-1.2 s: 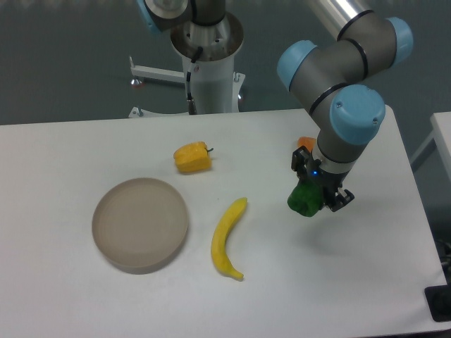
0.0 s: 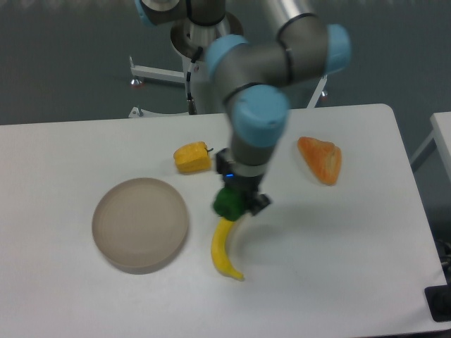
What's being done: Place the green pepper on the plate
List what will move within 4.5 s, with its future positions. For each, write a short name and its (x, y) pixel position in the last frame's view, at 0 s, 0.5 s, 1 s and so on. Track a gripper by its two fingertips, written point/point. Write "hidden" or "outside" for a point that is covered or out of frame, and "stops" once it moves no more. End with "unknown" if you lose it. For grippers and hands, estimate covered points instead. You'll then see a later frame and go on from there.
green pepper: (230, 202) (166, 207) (138, 214) (128, 224) (132, 222) stops
gripper: (241, 202)/(236, 197) (168, 206)/(164, 200) (146, 212)/(142, 207) (145, 231)/(127, 210) (170, 232)/(144, 205) (276, 223)/(245, 197) (304, 222)/(275, 194) (312, 220)/(285, 191) stops

